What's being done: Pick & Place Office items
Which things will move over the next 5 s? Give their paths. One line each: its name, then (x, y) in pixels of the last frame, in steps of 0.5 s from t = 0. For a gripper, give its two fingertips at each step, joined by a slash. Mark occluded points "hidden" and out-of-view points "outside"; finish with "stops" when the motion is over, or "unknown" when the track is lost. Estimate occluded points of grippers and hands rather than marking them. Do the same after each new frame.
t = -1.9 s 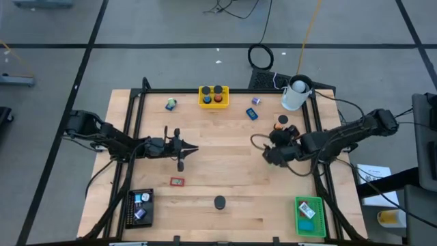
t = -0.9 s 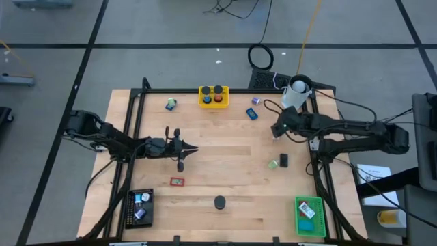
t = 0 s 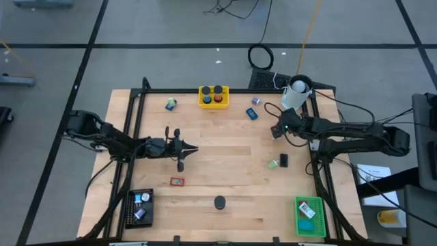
orange paint bottle with black cap: hidden (272, 122) (251, 121) (235, 121) (228, 121) (228, 122) (229, 122) (230, 122) (230, 122) (230, 122) hidden
robot's right gripper: (278, 121)/(285, 119) (272, 118)/(278, 115) (251, 117)/(256, 113) (227, 117)/(232, 112) (225, 119)/(229, 115) (225, 120)/(229, 115) (225, 120)/(230, 115) (225, 122)/(233, 113) (228, 119)/(238, 109) (224, 120)/(233, 110) (226, 120)/(233, 112)

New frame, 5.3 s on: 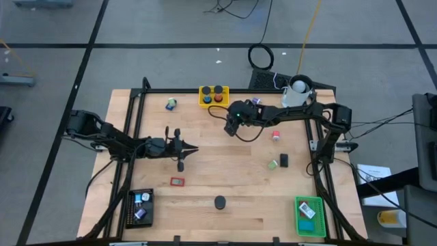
robot's right gripper: (227, 119)/(232, 113) (222, 109)/(228, 102) (217, 94)/(223, 88) (216, 94)/(221, 88) (216, 95)/(222, 89) (217, 98)/(222, 92) (218, 98)/(223, 93) (217, 99)/(224, 92) (216, 95)/(224, 87) (224, 93)/(224, 93) (222, 92)/(223, 92)

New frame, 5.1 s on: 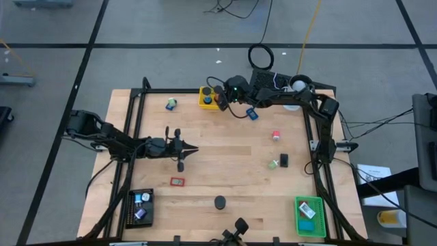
robot's left gripper: (199, 148)/(199, 150) (199, 148)/(199, 150) (198, 148)/(199, 150) (198, 139)/(198, 141) (174, 110)/(175, 111) (167, 101)/(178, 103) (164, 100)/(177, 101) (168, 100)/(176, 101) (170, 102)/(176, 103) (168, 98)/(174, 100) (170, 123)/(174, 128)
robot's right gripper: (222, 92)/(222, 92) (220, 91)/(220, 90) (220, 97)/(220, 97) (245, 114)/(245, 114) (251, 116)/(251, 116) stops

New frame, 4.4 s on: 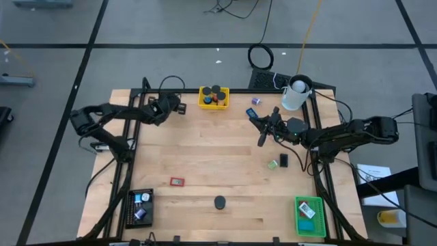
light green thread spool: hidden hidden hidden (158, 182) (144, 201) (143, 208) (146, 209) (147, 210) (147, 214) stops
robot's left gripper: (169, 99)/(175, 100) (168, 117)/(173, 122) (174, 148)/(175, 154) (163, 181)/(161, 188) (147, 202)/(145, 208) (147, 206)/(145, 213) (147, 205)/(147, 215) (143, 210)/(141, 222) (141, 215)/(141, 218) (141, 218)/(141, 219) (163, 189)/(163, 190)

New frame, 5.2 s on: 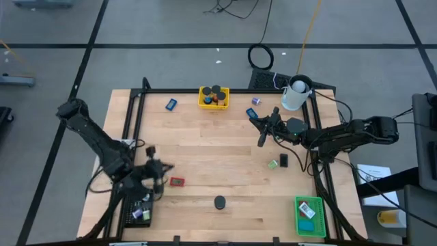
robot's left gripper: (175, 166)/(175, 167) (192, 142)/(192, 143) (182, 117)/(183, 118) (188, 126)/(188, 126) (188, 134)/(189, 135) stops
robot's right gripper: (250, 118)/(250, 118) (250, 118)/(250, 118) (250, 119)/(250, 119) (252, 113)/(254, 112) (247, 114)/(256, 108) (249, 116)/(257, 111) (250, 115)/(254, 113) (248, 118)/(251, 116) (248, 116)/(253, 114) (245, 118)/(255, 112) (245, 119)/(252, 115)

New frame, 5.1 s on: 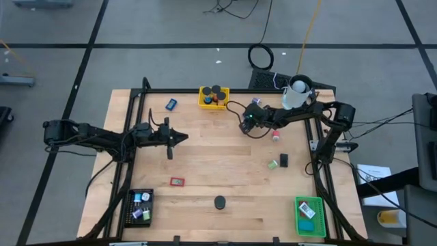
blue eraser: (248, 118) (246, 123) (249, 164) (262, 175) (266, 180) (266, 180) hidden hidden hidden hidden hidden
robot's right gripper: (245, 120)/(251, 116) (246, 126)/(251, 122) (252, 168)/(254, 161) (266, 184)/(268, 177) (269, 187)/(272, 178) (267, 185)/(271, 173) (267, 183)/(271, 169) (267, 184)/(271, 172) (269, 184)/(271, 177) (270, 185)/(272, 179) (286, 203)/(289, 197)

